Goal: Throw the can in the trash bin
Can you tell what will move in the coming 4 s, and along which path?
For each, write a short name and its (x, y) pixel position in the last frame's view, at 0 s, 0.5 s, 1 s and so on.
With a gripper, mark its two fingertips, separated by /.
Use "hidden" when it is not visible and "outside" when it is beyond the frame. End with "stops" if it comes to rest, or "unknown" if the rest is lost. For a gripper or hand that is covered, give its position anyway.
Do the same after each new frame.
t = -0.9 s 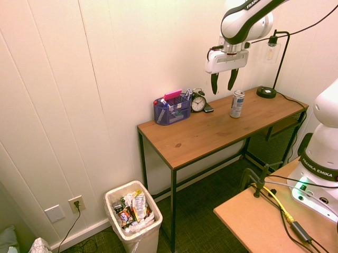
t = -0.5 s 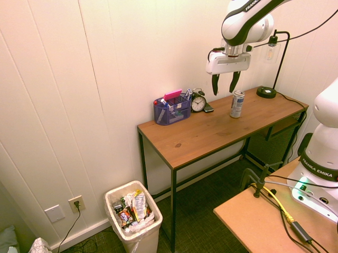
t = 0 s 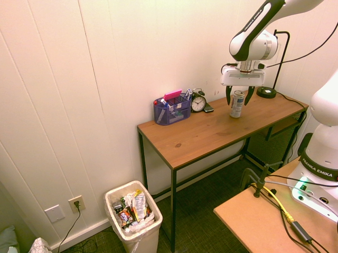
silver and blue can: (237, 104) (237, 104) (237, 104) (236, 103) (220, 91) (180, 76) (136, 101) (120, 133) (119, 150)
robot gripper: (229, 105)/(245, 105) (229, 102)/(245, 103) (230, 101)/(245, 101) (232, 101)/(244, 101) (216, 89)/(228, 89) (176, 75)/(190, 74) (131, 101)/(144, 97) (114, 133)/(128, 128) (114, 150)/(127, 145)

